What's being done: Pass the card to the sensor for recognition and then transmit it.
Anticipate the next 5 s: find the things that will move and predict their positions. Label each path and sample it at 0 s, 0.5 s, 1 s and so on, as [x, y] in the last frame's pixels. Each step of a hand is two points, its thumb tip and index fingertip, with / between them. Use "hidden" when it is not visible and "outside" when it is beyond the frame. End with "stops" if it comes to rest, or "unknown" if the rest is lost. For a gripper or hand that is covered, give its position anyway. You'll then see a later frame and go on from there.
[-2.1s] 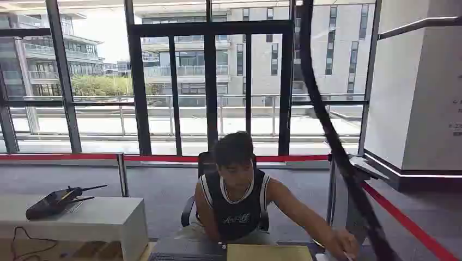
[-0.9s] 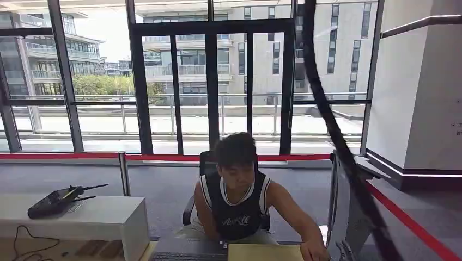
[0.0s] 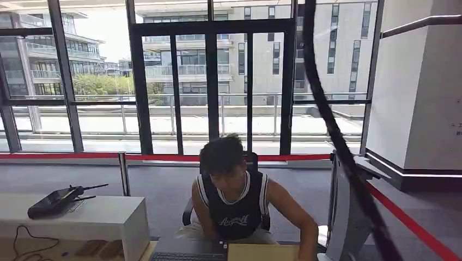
black robot hand: outside outside outside outside outside outside outside outside [304, 260]/[310, 245] [287, 259]/[291, 243] [277, 259]/[278, 242]
human hand on the right: outside [281, 259]/[293, 260] [282, 259]/[295, 260] [282, 259]/[295, 260] [282, 259]/[295, 260] [282, 259]/[295, 260] [282, 259]/[295, 260] [282, 259]/[295, 260] [280, 257]/[293, 260] [272, 255]/[282, 259] [272, 254]/[283, 259]

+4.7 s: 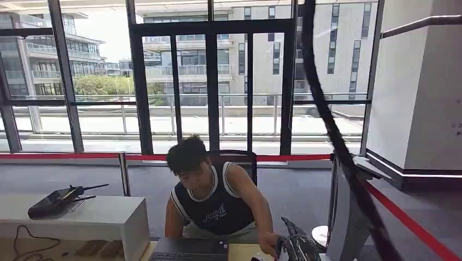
human hand on the right: [266, 254]/[276, 258] [276, 255]/[287, 259] [286, 255]/[297, 260] [288, 258]/[302, 260] stops

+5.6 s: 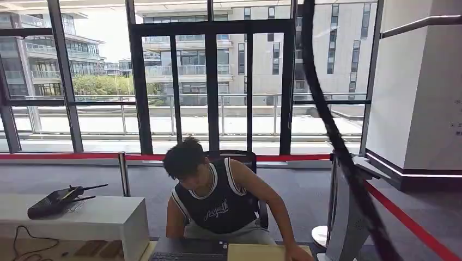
black robot hand: outside outside outside outside outside outside [288, 254]/[294, 232] [284, 253]/[296, 222] [310, 247]/[313, 226] outside outside
human hand on the right: [287, 259]/[302, 260] [287, 259]/[302, 260] [287, 259]/[302, 260] [288, 259]/[302, 260] [283, 254]/[299, 260] [276, 246]/[293, 255] [278, 247]/[289, 248] outside outside outside [260, 259]/[267, 260]

